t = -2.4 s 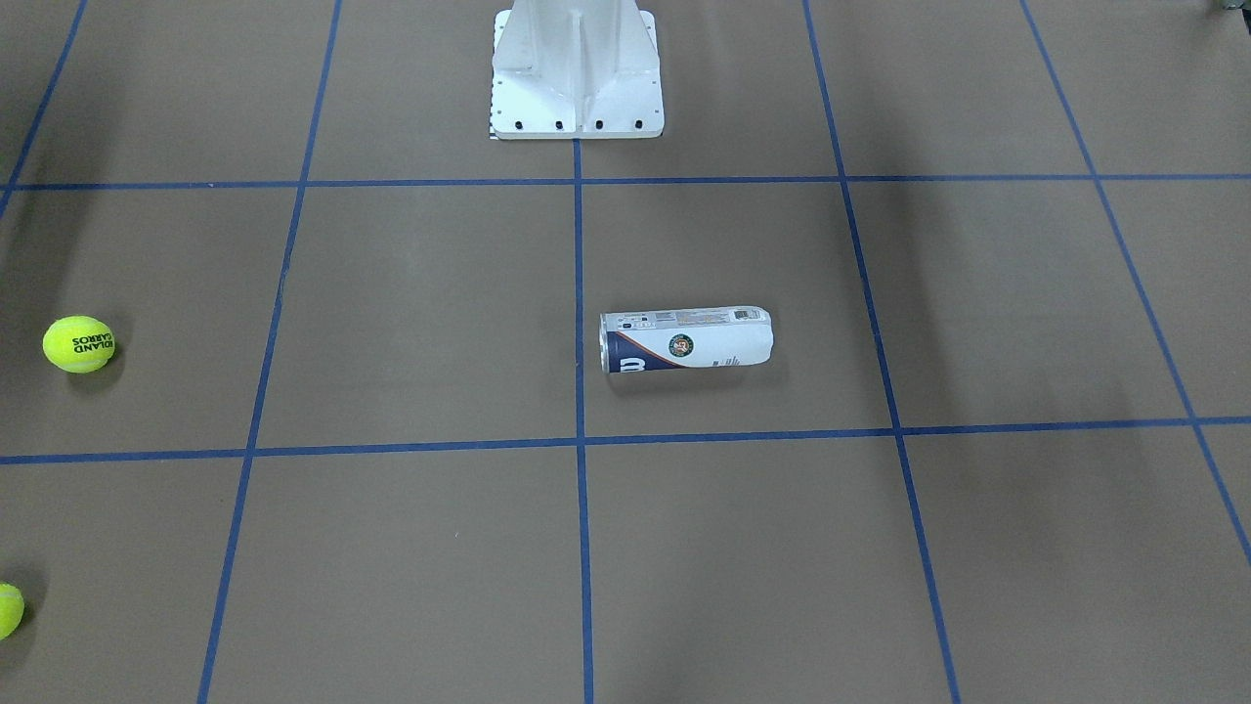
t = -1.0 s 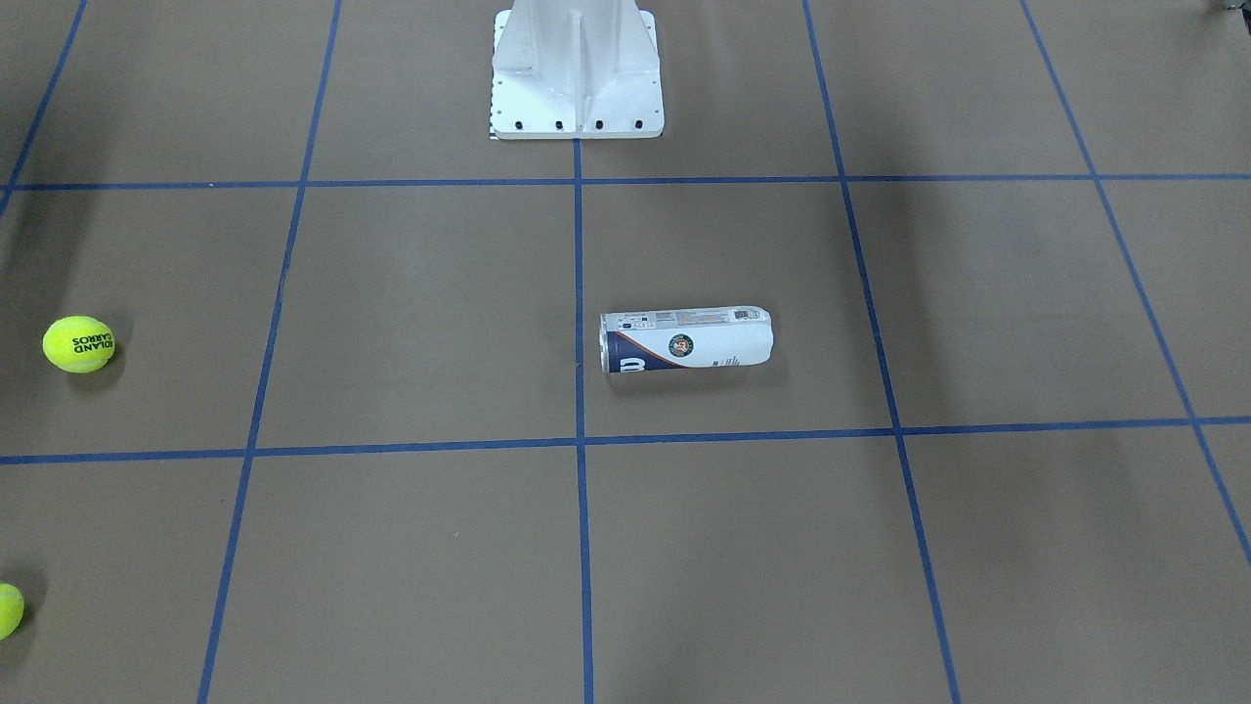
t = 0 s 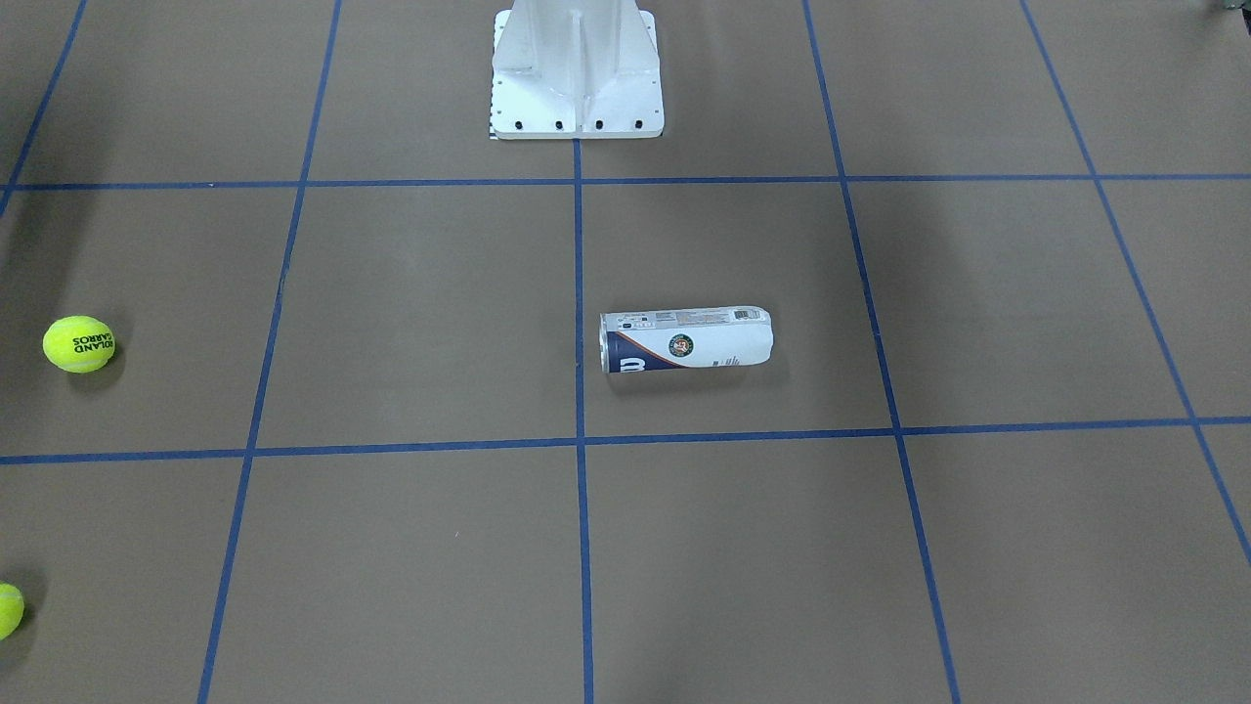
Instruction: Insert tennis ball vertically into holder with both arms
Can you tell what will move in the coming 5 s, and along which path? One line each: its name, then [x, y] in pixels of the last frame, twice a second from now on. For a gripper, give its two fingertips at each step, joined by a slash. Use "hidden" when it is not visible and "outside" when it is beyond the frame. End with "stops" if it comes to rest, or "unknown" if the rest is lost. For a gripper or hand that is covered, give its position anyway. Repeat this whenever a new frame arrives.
robot's left gripper: outside [1237, 377]/[1145, 315] [1008, 403]/[937, 329] [797, 387]/[757, 319] [704, 363]/[683, 299] [646, 359]/[631, 299] [629, 367]/[618, 310] [624, 365]/[614, 309] [619, 367]/[610, 313] [624, 373]/[616, 319] [624, 381]/[615, 328]

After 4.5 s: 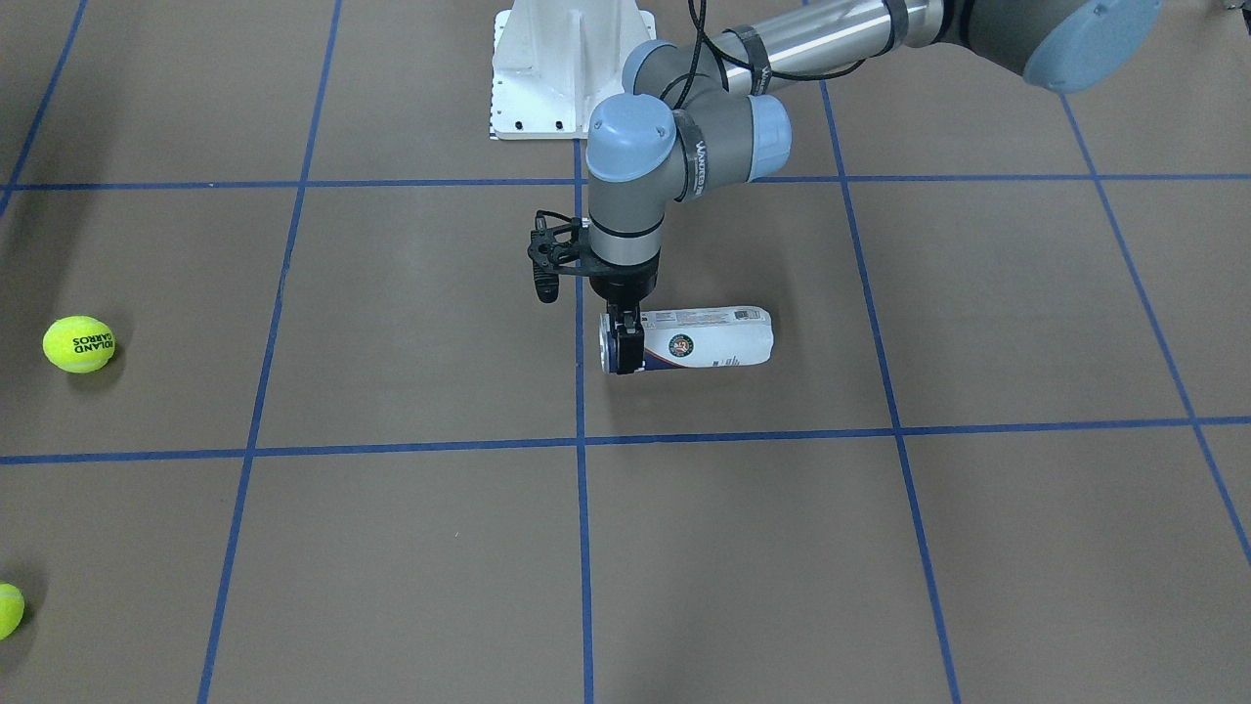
clear tennis ball can with white label: [686, 340] [687, 344] [687, 348] [657, 342] [626, 336] [552, 293] [464, 241] [482, 272] [524, 323] [567, 375] [581, 385]
robot's left gripper: [624, 373]/[616, 319] [624, 381]/[615, 328] [618, 383]/[610, 332] [615, 384]/[609, 340] [559, 367]/[554, 322] [471, 315]/[462, 266] [403, 245]/[385, 187] [409, 223]/[386, 160] [508, 306]/[459, 240] [591, 397]/[530, 337] [617, 409]/[560, 356]

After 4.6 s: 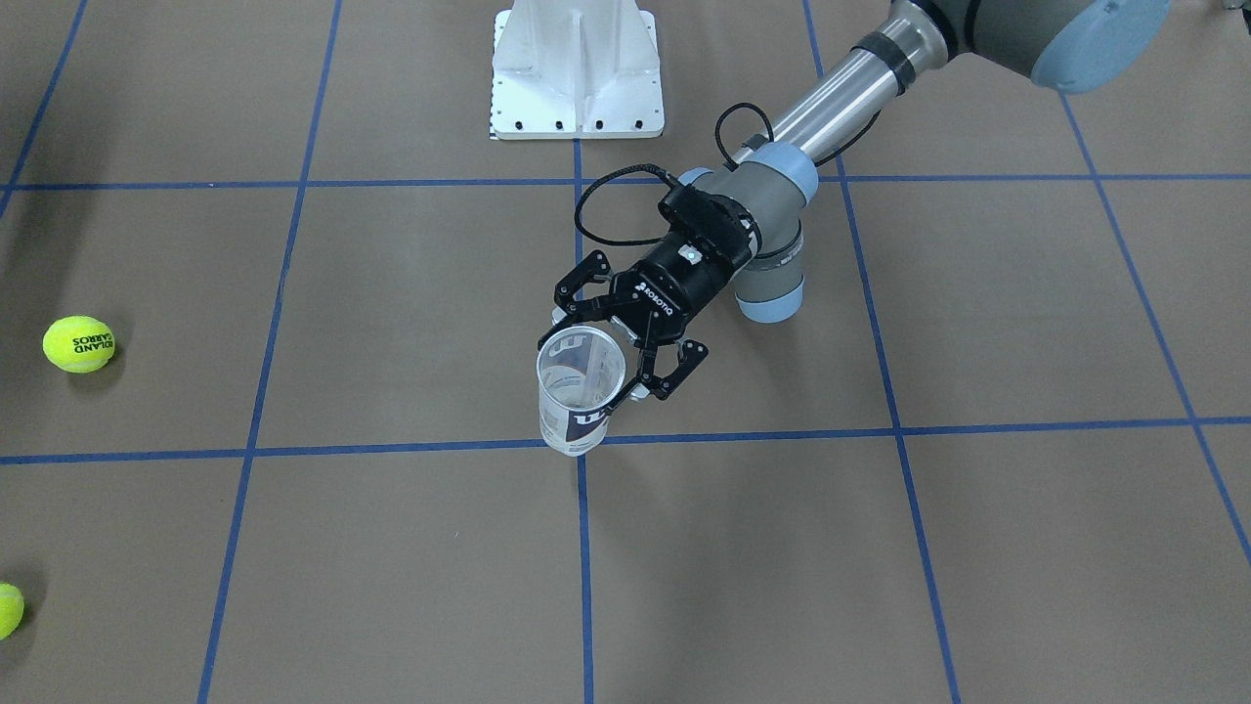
clear tennis ball can with white label: [579, 389] [582, 384] [585, 378] [582, 373] [574, 367] [568, 363] [571, 366] stops
robot's left gripper: [604, 408]/[543, 351] [615, 403]/[559, 350] [610, 394]/[553, 338] [608, 391]/[549, 334] [584, 369]/[530, 315] [583, 367]/[529, 313] [585, 370]/[530, 317] [594, 378]/[535, 324] [597, 385]/[538, 332] stops
robot's right gripper: outside outside outside outside outside outside outside [15, 317]/outside [78, 335]/[5, 335] [102, 341]/[28, 341] [113, 341]/[40, 341]

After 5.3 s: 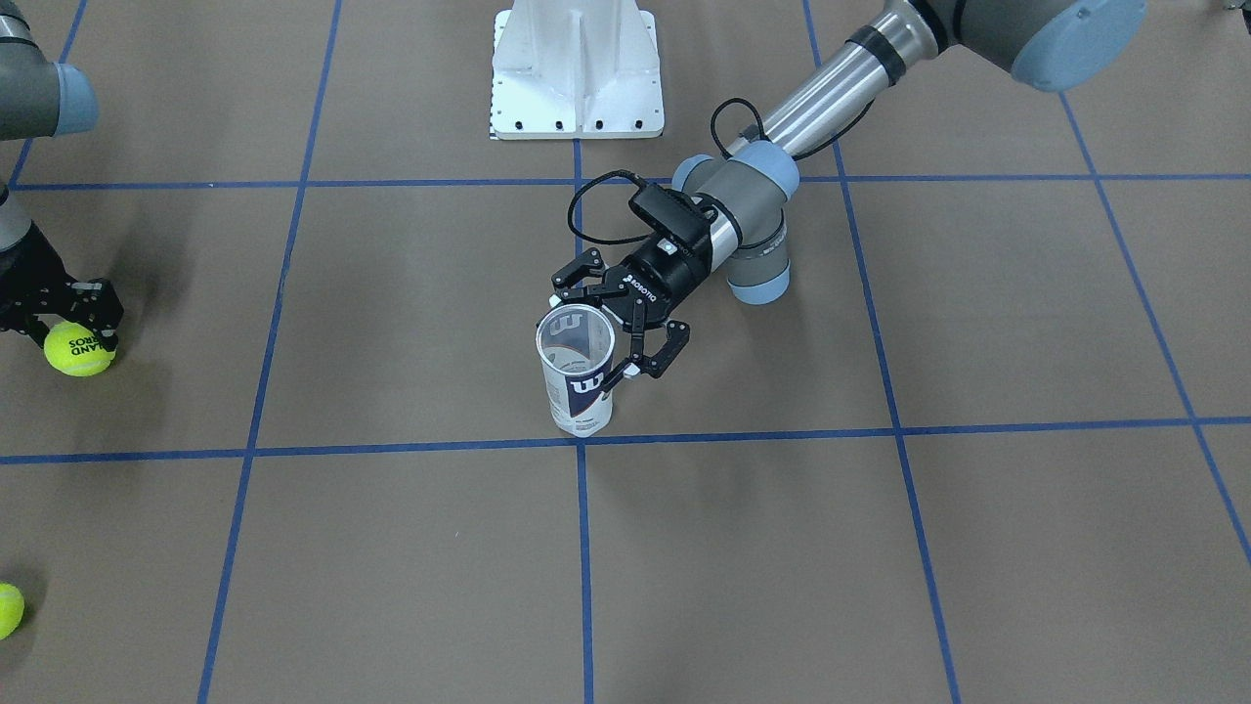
yellow Roland Garros tennis ball: [80, 346] [193, 359] [306, 371] [413, 360] [513, 321] [549, 332] [567, 356] [578, 376] [582, 389] stops
robot's right gripper: [113, 347]/[59, 348] [178, 380]/[125, 384] [302, 399]/[251, 400] [461, 360]/[407, 354] [556, 322]/[494, 308] [590, 324]/[529, 308] [598, 323]/[535, 307] [611, 318]/[525, 298] [604, 319]/[516, 300] [487, 382]/[395, 367] [269, 469]/[175, 466]

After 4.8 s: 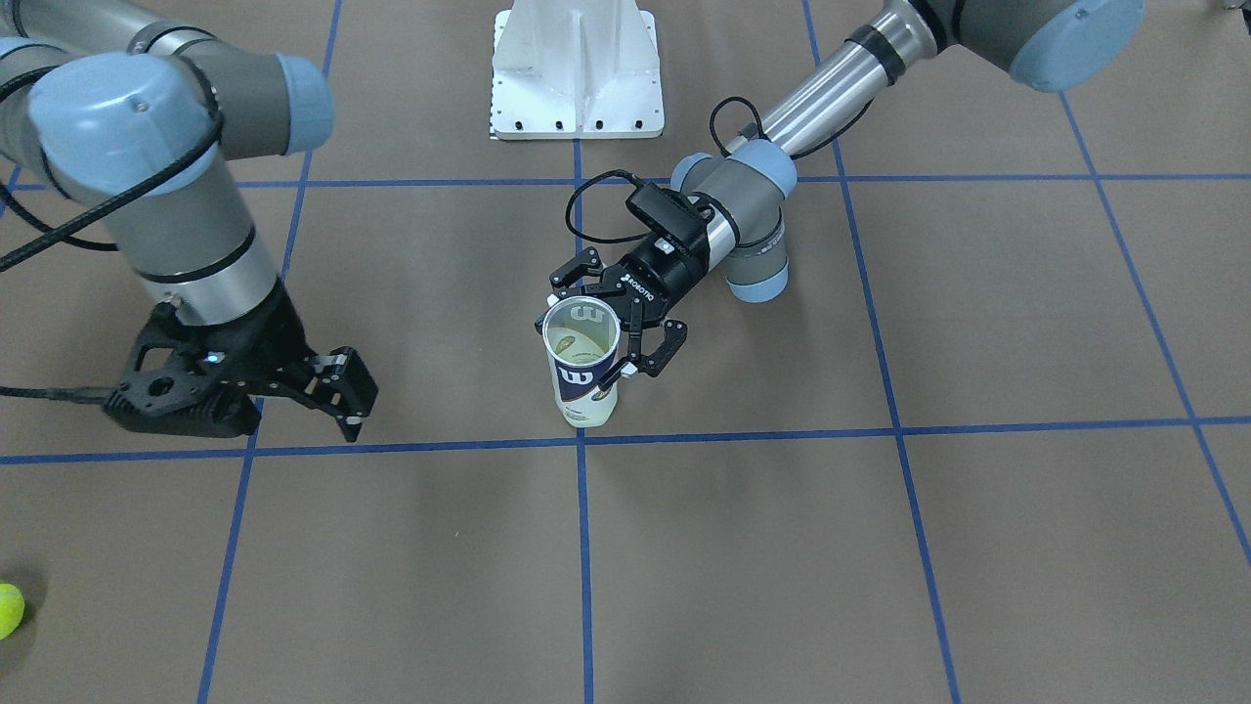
yellow Wilson tennis ball: [2, 610] [2, 610] [2, 610] [2, 610] [2, 611] [0, 618] [106, 586] [219, 551] [367, 443] [491, 349] [541, 305]
robot's right gripper: [360, 433]/[267, 426] [163, 537]/[69, 539] [19, 580]/outside [7, 596]/outside [27, 596]/outside [17, 602]/outside [64, 616]/[3, 617] [247, 556]/[199, 552] [429, 432]/[374, 430] [530, 343]/[469, 354] [570, 297]/[510, 311]

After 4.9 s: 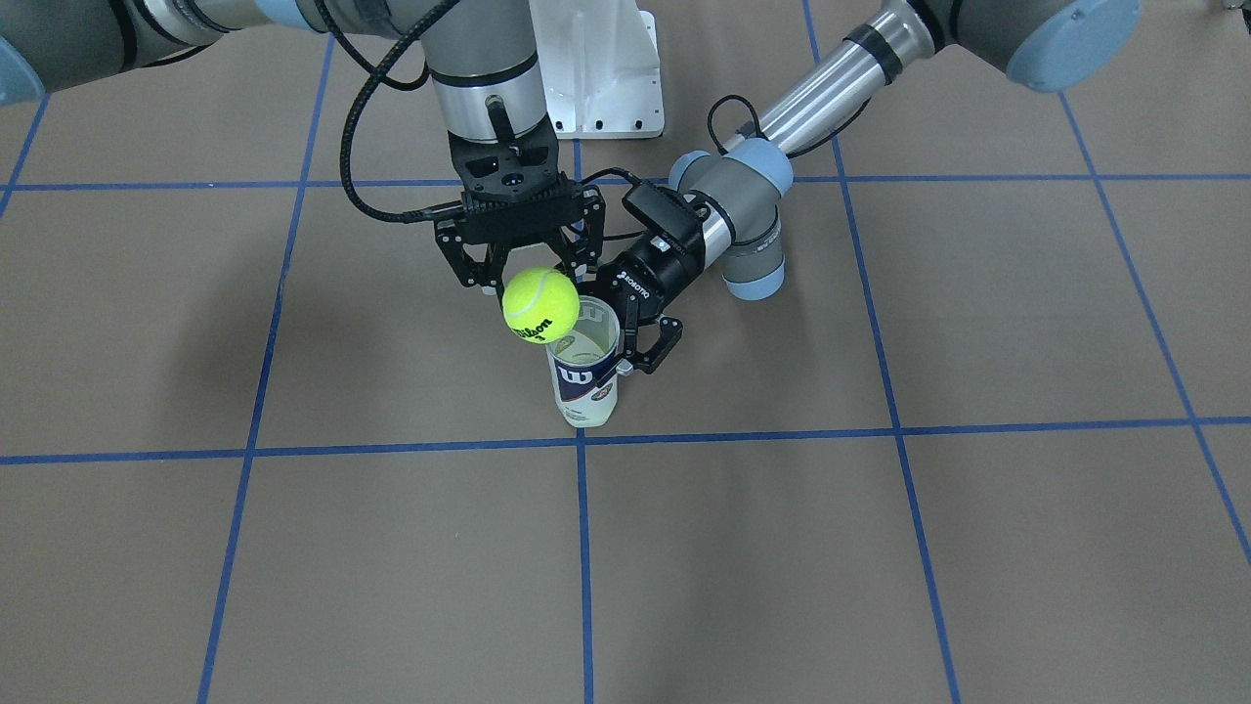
yellow Wilson tennis ball: [540, 305] [551, 302] [563, 299] [573, 303] [576, 335] [579, 360] stops
robot's left gripper: [592, 382]/[535, 330] [593, 382]/[535, 330] [592, 382]/[535, 330] [592, 382]/[535, 330] [592, 382]/[535, 330] [591, 379]/[533, 326] [584, 363]/[523, 306] [642, 378]/[574, 319] [779, 424]/[706, 366] [960, 492]/[873, 429] [1178, 516]/[1066, 452]
robot's right gripper: [570, 300]/[510, 314] [585, 282]/[526, 297] [595, 276]/[537, 291] [607, 268]/[530, 288] [614, 261]/[525, 285] [586, 270]/[493, 294] [377, 356]/[264, 382] [65, 426]/outside outside outside outside

